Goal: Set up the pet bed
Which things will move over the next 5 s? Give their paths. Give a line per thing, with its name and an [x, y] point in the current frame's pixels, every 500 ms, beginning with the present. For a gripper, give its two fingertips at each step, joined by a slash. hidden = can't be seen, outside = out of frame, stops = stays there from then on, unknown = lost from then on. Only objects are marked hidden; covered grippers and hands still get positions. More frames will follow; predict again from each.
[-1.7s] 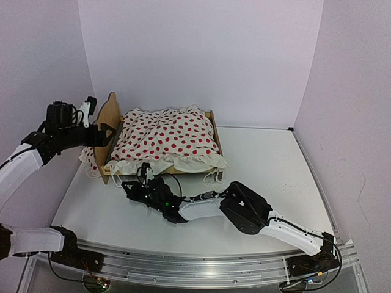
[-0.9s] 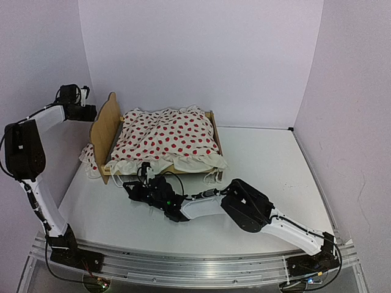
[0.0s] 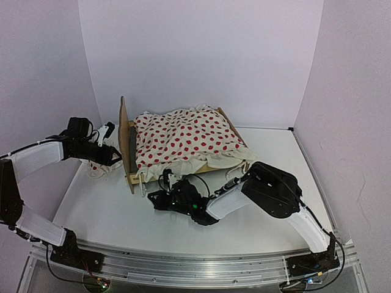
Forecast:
robot's left gripper: [111, 154]/[121, 157] [110, 169]/[117, 168] [129, 181]/[130, 194] [142, 201]/[141, 215] [148, 193]/[148, 203] [148, 194]/[148, 194] [143, 195]/[143, 195] [137, 196]/[137, 196] [137, 196]/[137, 196] [137, 189]/[139, 194] [134, 182]/[141, 185]
robot's right gripper: [150, 196]/[150, 196] [150, 197]/[150, 197] [149, 206]/[150, 206] [148, 201]/[149, 201] [147, 195]/[147, 195] [148, 190]/[151, 193] [152, 201]/[159, 200] [146, 198]/[150, 194] [144, 195]/[147, 193] [147, 195]/[147, 195] [152, 195]/[152, 195]

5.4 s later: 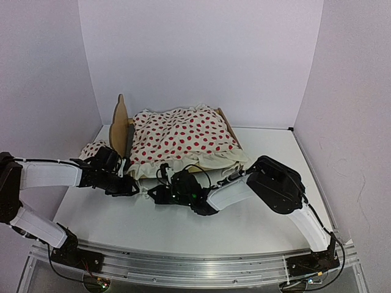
wooden pet bed frame: [172, 143] [169, 142] [168, 141] [166, 141] [162, 140] [160, 140] stops
large strawberry-print cushion with ties: [185, 141] [182, 140] [181, 140] [179, 140] [175, 140] stops
robot's left gripper: [129, 191]/[138, 190] [129, 189]/[135, 187] [129, 186]/[129, 186] [126, 188]/[126, 188] [119, 185]/[126, 183] [119, 181]/[124, 179] [120, 183]/[120, 183] [117, 188]/[117, 188] [119, 181]/[119, 181] [125, 181]/[125, 181] [122, 178]/[130, 177]
robot's right gripper: [150, 192]/[150, 192] [146, 191]/[146, 191] [142, 190]/[143, 190] [137, 185]/[137, 185] [137, 190]/[137, 190] [137, 192]/[137, 192] [134, 190]/[135, 190] [129, 181]/[129, 181] [127, 187]/[128, 187] [127, 189]/[127, 189] [127, 192]/[127, 192]

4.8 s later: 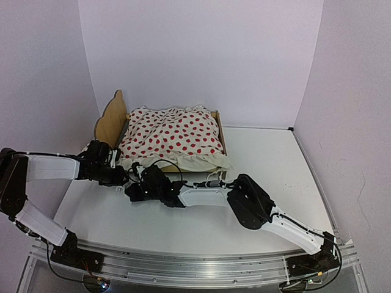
robot's left gripper: [123, 180]/[128, 180] [118, 178]/[132, 178] [114, 166]/[131, 175] [119, 161]/[127, 175] [108, 179]/[114, 189] [113, 176]/[117, 190] [123, 180]/[122, 197] [127, 183]/[125, 199] [129, 180]/[128, 193] [129, 182]/[129, 182] [126, 182]/[126, 182]
robot's right gripper: [128, 192]/[128, 192] [127, 192]/[127, 192] [127, 192]/[127, 192] [127, 192]/[127, 192] [127, 191]/[127, 191] [135, 196]/[135, 196] [140, 193]/[140, 193] [140, 194]/[141, 194] [142, 191]/[142, 191] [142, 188]/[142, 188] [147, 184]/[148, 184]

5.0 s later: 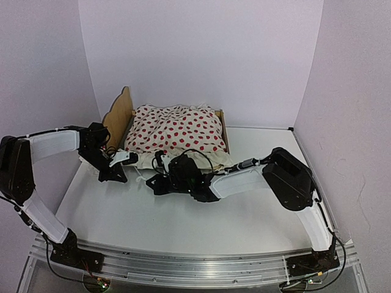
wooden pet bed frame: [164, 136] [169, 140] [173, 144] stops
large strawberry-print cushion with ties: [177, 138] [180, 140] [184, 142] stops
robot's left gripper: [126, 181]/[126, 181] [149, 182]/[149, 182] [166, 170]/[166, 170] [166, 189]/[166, 189] [165, 197]/[163, 206] [150, 174]/[149, 194] [149, 189]/[149, 189] [136, 198]/[136, 198] [136, 200]/[136, 200] [136, 193]/[136, 193] [135, 190]/[135, 190]
robot's right gripper: [148, 184]/[148, 183] [154, 183]/[154, 183] [159, 199]/[159, 199] [171, 187]/[171, 187] [164, 179]/[164, 179] [159, 188]/[159, 188] [153, 188]/[154, 188] [162, 206]/[171, 199] [161, 200]/[163, 198] [165, 210]/[169, 206] [146, 182]/[150, 181]

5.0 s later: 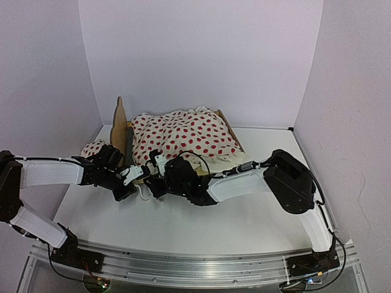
robot's left gripper: [135, 190]/[135, 190] [135, 190]/[135, 190] [135, 189]/[135, 189] [143, 185]/[143, 185] [152, 186]/[152, 186] [152, 184]/[152, 184] [153, 184]/[153, 184] [153, 184]/[153, 184] [152, 185]/[152, 185] [150, 183]/[152, 187] [140, 178]/[143, 193]
robot's right gripper: [145, 181]/[149, 180] [147, 184]/[151, 183] [146, 184]/[147, 184] [146, 185]/[146, 185] [150, 189]/[152, 189] [160, 188]/[164, 187] [158, 185]/[161, 184] [154, 185]/[158, 185] [150, 183]/[153, 183] [151, 181]/[151, 181] [157, 182]/[157, 182]

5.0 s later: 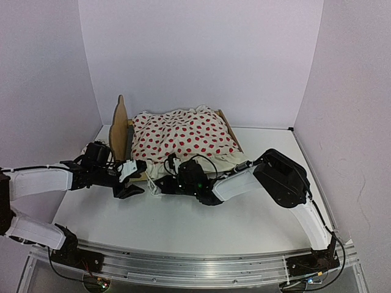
wooden pet bed frame: [172, 143] [172, 143] [174, 142] [175, 140] [175, 140] [163, 139] stops
large strawberry-print cushion with ties: [185, 142] [185, 142] [186, 140] [187, 139] [187, 139] [177, 140] stops
robot's left gripper: [140, 177]/[143, 191] [154, 191]/[152, 202] [160, 189]/[158, 200] [162, 195]/[160, 203] [161, 198]/[161, 198] [132, 183]/[132, 183] [120, 176]/[120, 176] [101, 169]/[101, 169] [93, 158]/[93, 158] [95, 167]/[95, 167] [91, 181]/[91, 181]
robot's right gripper: [157, 182]/[157, 182] [157, 179]/[158, 179] [160, 176]/[160, 177] [165, 175]/[165, 175] [167, 175]/[167, 175] [160, 181]/[160, 181] [153, 177]/[153, 177] [149, 183]/[149, 183] [149, 180]/[150, 180] [149, 186]/[154, 187] [160, 188]/[169, 187]

